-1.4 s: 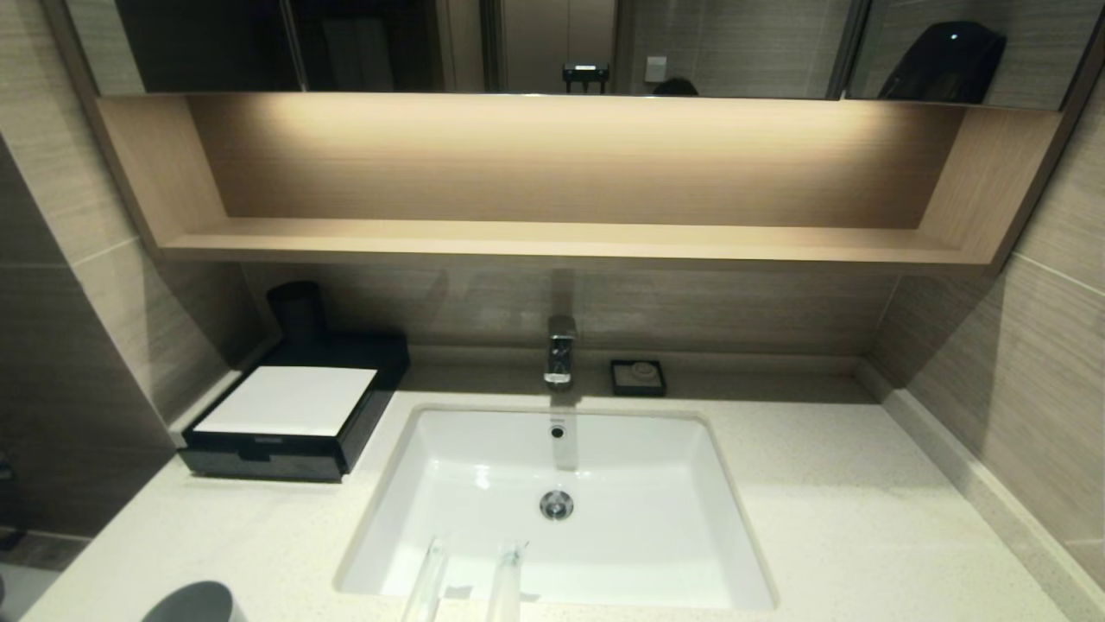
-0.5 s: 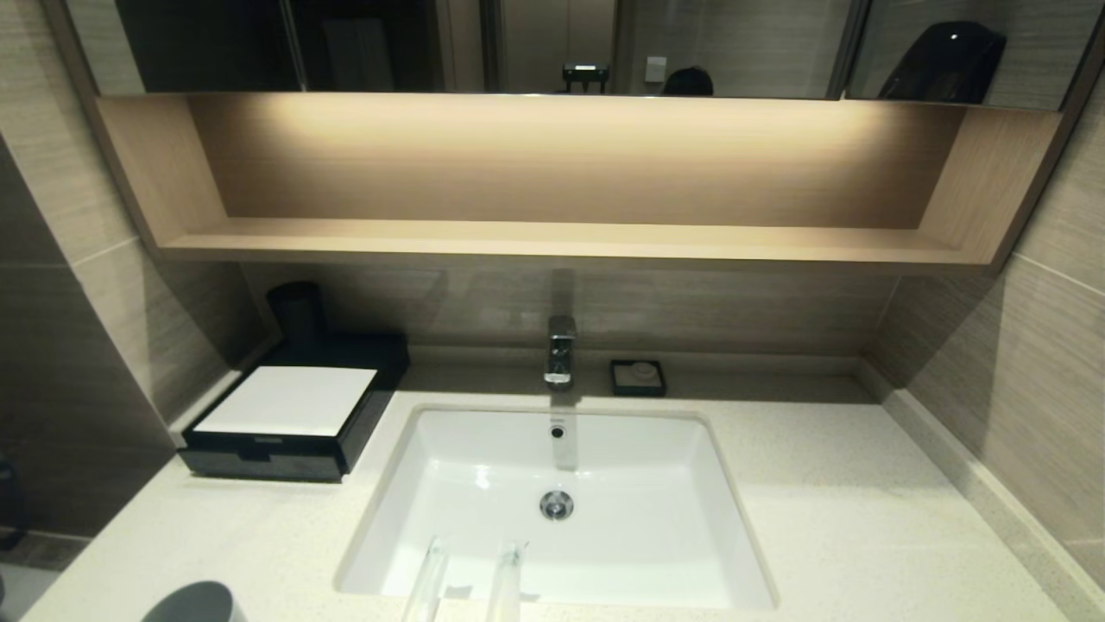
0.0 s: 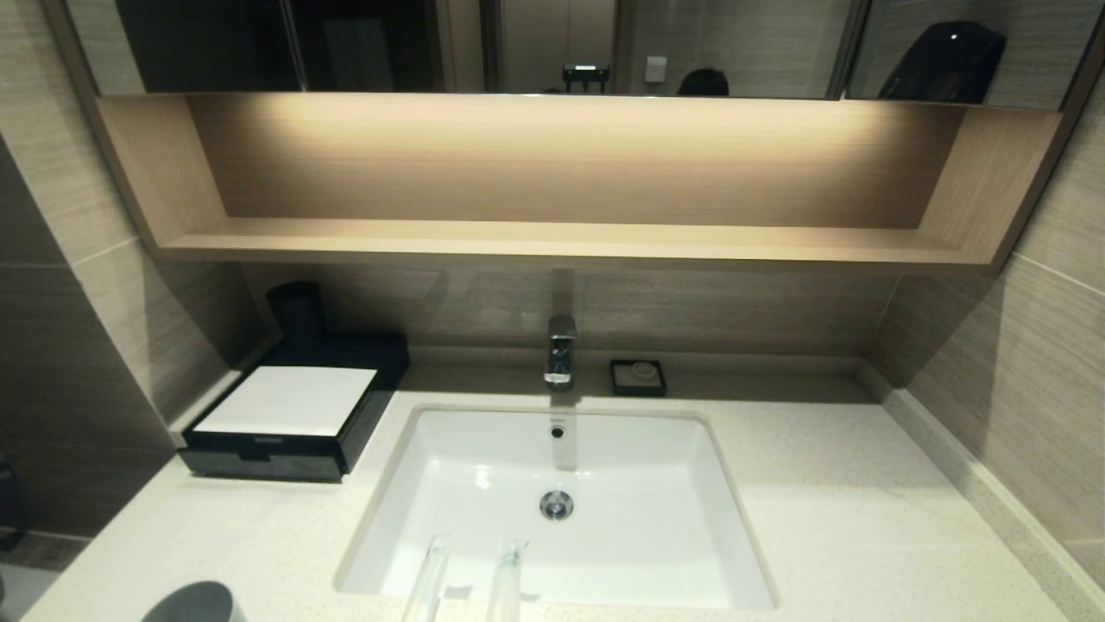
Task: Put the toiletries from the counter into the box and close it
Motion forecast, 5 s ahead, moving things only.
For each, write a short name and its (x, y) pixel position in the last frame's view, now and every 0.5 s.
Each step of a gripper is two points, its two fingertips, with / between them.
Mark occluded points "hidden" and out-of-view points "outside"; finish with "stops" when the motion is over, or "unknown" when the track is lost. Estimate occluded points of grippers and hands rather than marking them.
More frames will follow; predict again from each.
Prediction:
robot's left gripper: outside outside outside outside outside outside outside outside (25, 558)/(29, 558) (52, 567)/(56, 567) (115, 549)/(118, 549)

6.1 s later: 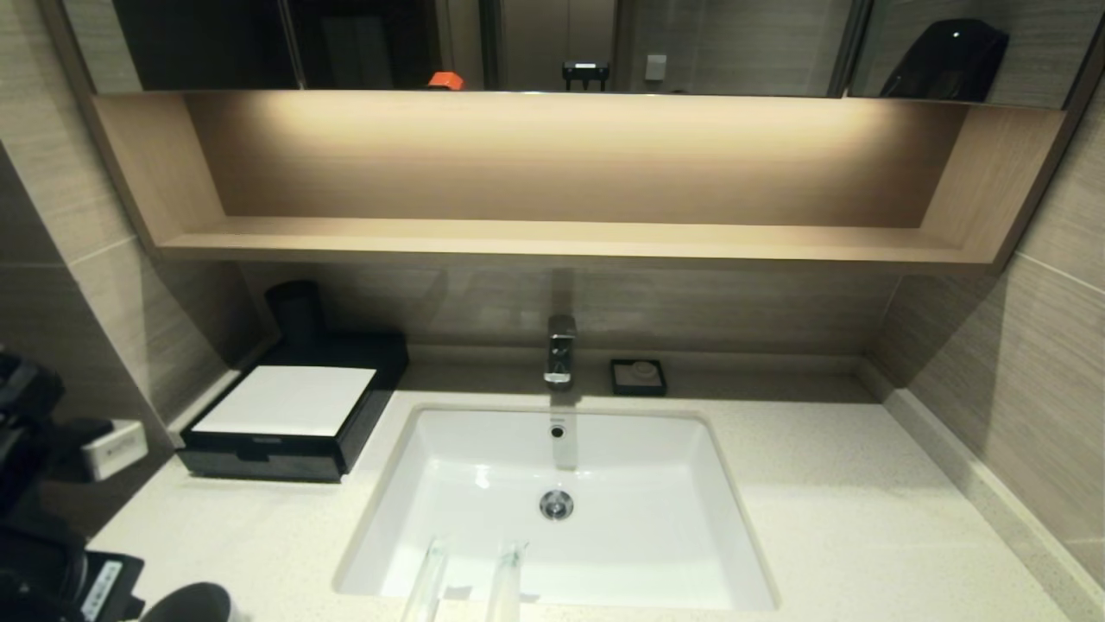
gray cup: (199, 617) (199, 617) (199, 617) (199, 617) (199, 617) (199, 617) (199, 617) (199, 617) (197, 618) (188, 615) (178, 590)
robot's left gripper: (129, 611)/(132, 612) (107, 614)/(155, 620) (72, 614)/outside outside outside outside outside outside outside outside (126, 604)/(129, 604)

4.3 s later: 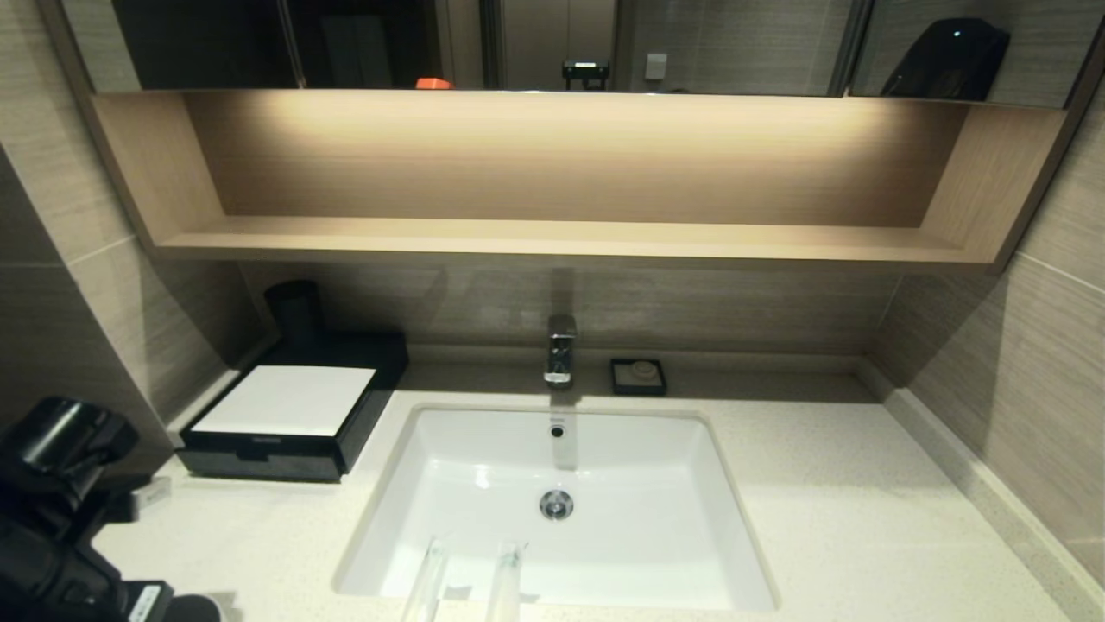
gray cup: (192, 620) (180, 604) (179, 532) (187, 455) (203, 417) (218, 391) (231, 369) (252, 374) (276, 371) (275, 376) (273, 382)
robot's left gripper: outside outside (128, 540)/(131, 540) (132, 459)/(135, 458) (160, 410)/(163, 410) (182, 397)/(185, 396) (193, 373)/(196, 373) (217, 379)/(220, 378) (241, 379)/(243, 378) (239, 383)/(241, 382) (236, 389)/(238, 389)

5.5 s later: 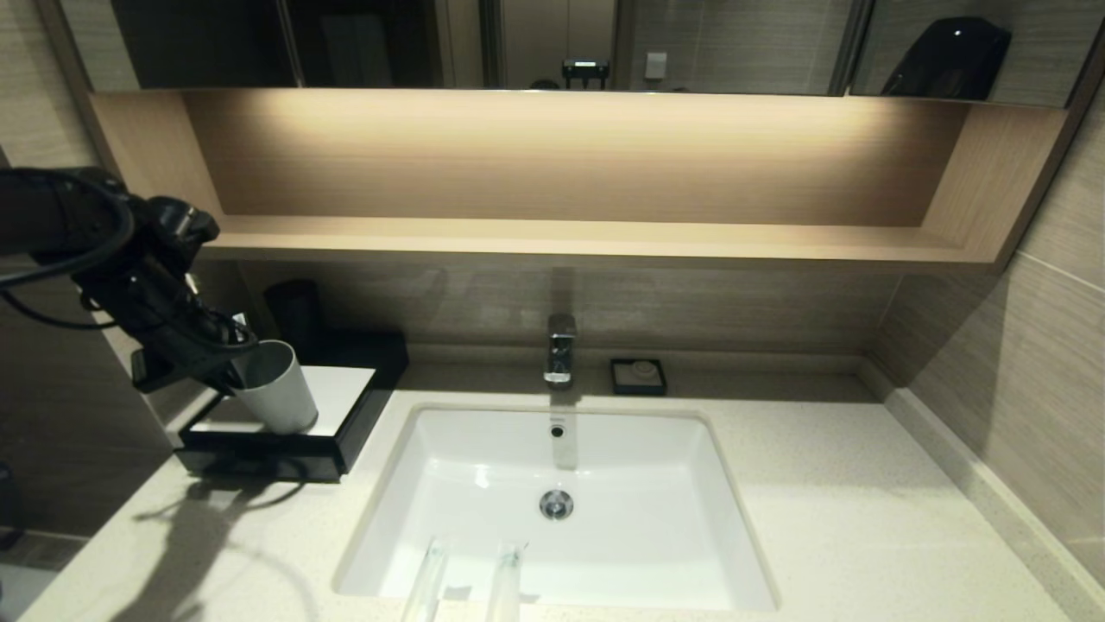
robot's left gripper: (235, 393)/(237, 392) (235, 394)/(237, 393) (234, 396)/(236, 395) (224, 403)/(247, 394) (201, 399)/(265, 371) (183, 361)/(262, 326) (142, 311)/(204, 290) (180, 373)/(183, 372) (175, 387)/(178, 386) (188, 448)/(190, 448) (213, 454)/(215, 453)

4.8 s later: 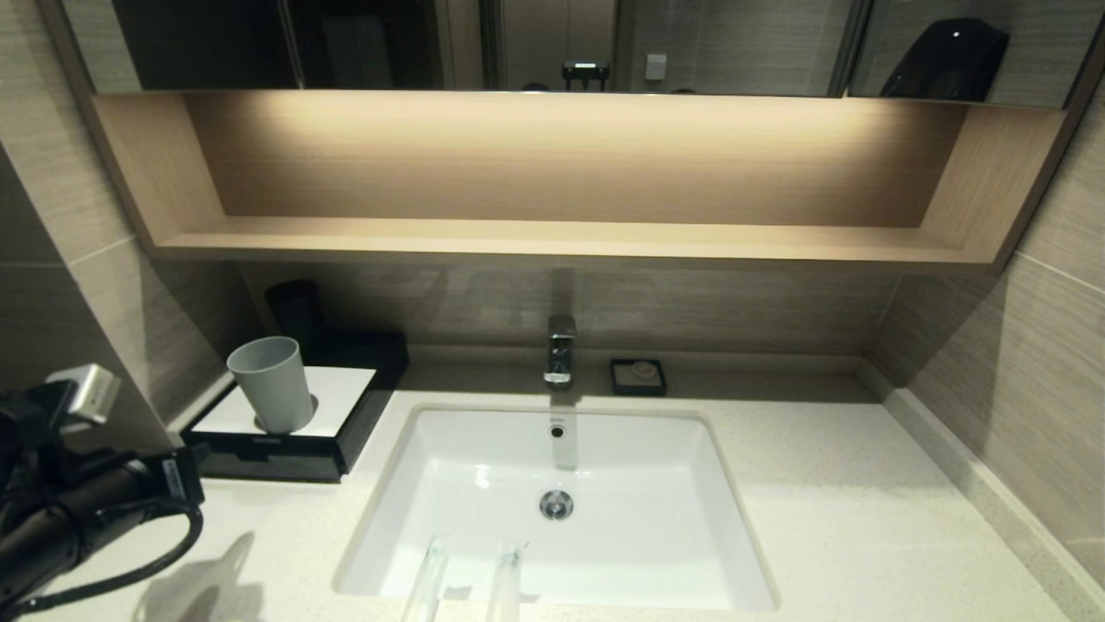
robot's left gripper: (203, 455)/(206, 455) (222, 460)/(224, 460) (202, 454)/(254, 445) (200, 444)/(273, 432) (209, 428)/(287, 416) (224, 422)/(302, 411) (238, 419)/(314, 409) (241, 415)/(316, 405) (244, 419)/(319, 409) (244, 414)/(318, 404) (253, 412)/(309, 405)

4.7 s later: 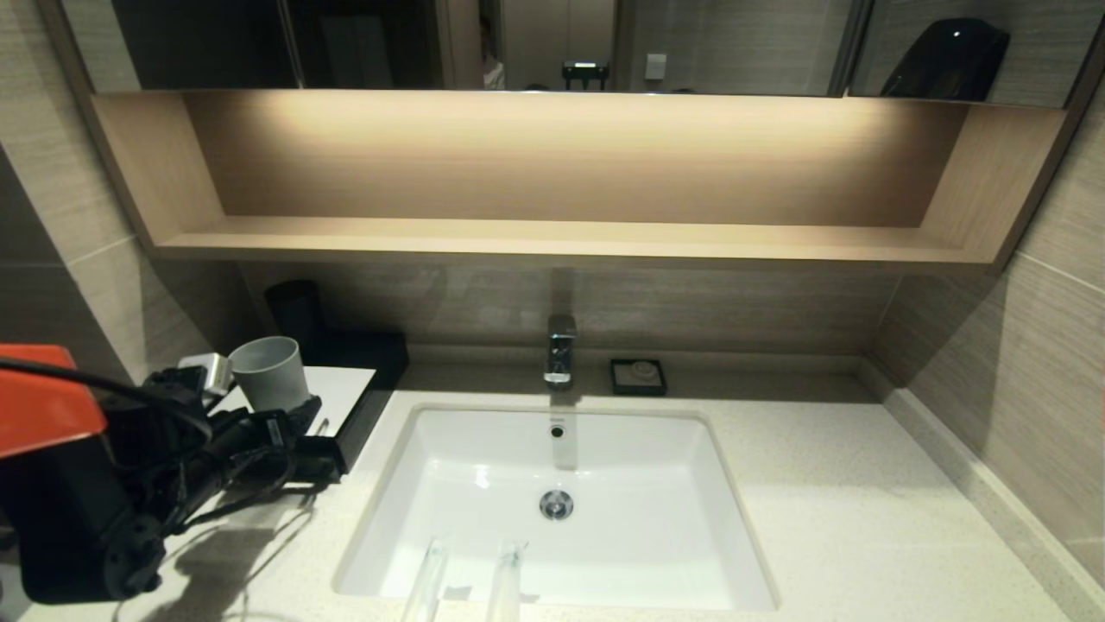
gray cup: (273, 384) (271, 375) (270, 370) (269, 353) (273, 332) (284, 324) (297, 328) (306, 332) (311, 332) (317, 328) (321, 325)
robot's left gripper: (244, 414)/(319, 405) (257, 406)/(302, 400) (257, 403)/(301, 398) (255, 388)/(299, 383) (254, 359)/(299, 354) (263, 345)/(305, 340) (282, 353)/(324, 349) (290, 359)/(330, 355) (294, 356)/(334, 353) (300, 351)/(339, 347) (304, 351)/(342, 347)

